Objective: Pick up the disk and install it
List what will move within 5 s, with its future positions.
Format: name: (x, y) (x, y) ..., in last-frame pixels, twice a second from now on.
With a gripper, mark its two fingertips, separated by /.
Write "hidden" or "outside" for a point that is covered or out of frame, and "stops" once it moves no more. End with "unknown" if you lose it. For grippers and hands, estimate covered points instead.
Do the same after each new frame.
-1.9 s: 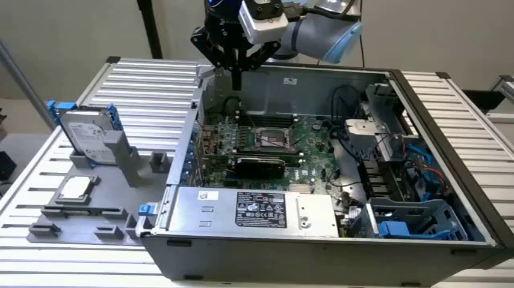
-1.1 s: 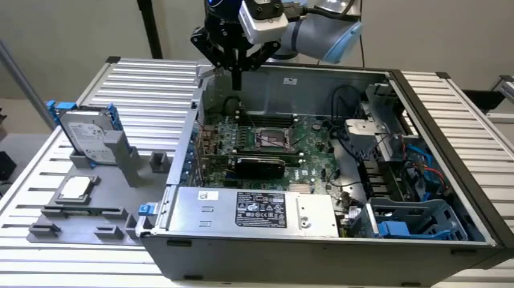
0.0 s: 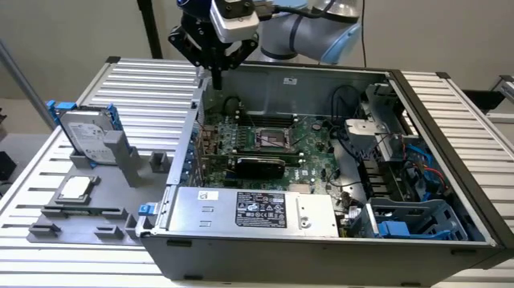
gripper: (225, 89)/(225, 89) (211, 88)/(211, 88) (197, 88)/(197, 88) (183, 87)/(183, 87) (170, 86)/(170, 86) (156, 84)/(156, 84) (142, 83)/(142, 83) (129, 83)/(129, 83) (115, 84)/(115, 84) (102, 86)/(102, 86) (89, 88)/(89, 88)

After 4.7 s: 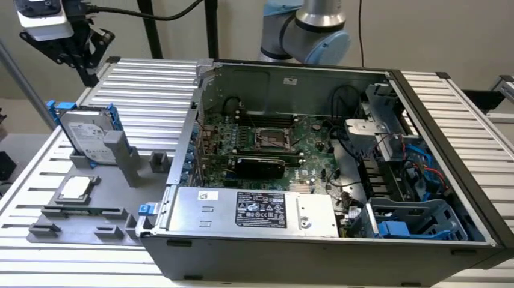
gripper: (97, 87)/(97, 87) (83, 88)/(83, 88) (69, 90)/(69, 90) (55, 91)/(55, 91) (53, 91)/(53, 91) (53, 91)/(53, 91) (53, 91)/(53, 91) (57, 91)/(57, 91) (61, 92)/(61, 92) stops

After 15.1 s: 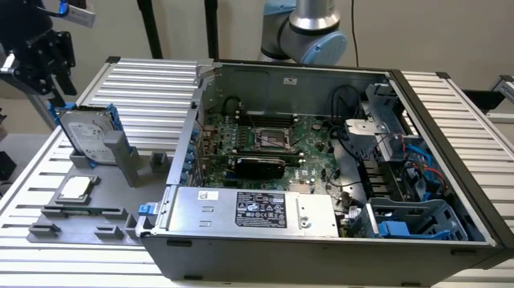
gripper: (66, 104)/(66, 104) (76, 84)/(50, 114) (77, 87)/(51, 117) (78, 91)/(53, 121) (80, 95)/(56, 125) (81, 100)/(58, 130) (83, 104)/(59, 135) (83, 106)/(61, 137) (79, 117)/(68, 131) (75, 126)/(75, 126) (75, 126)/(75, 126)

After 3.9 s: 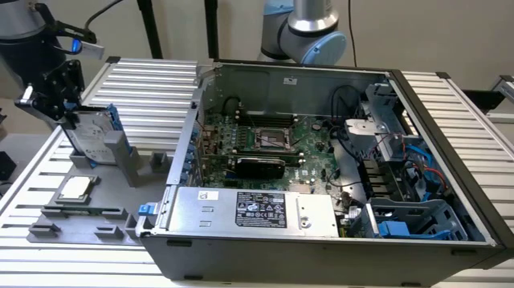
gripper: (83, 106)/(60, 137) (75, 126)/(75, 126) (75, 126)/(75, 126) (75, 126)/(75, 126) (74, 127)/(74, 127) (74, 128)/(74, 128) (73, 129)/(73, 129) (73, 129)/(73, 129) (73, 129)/(73, 129) (73, 126)/(73, 126) (68, 118)/(68, 118)

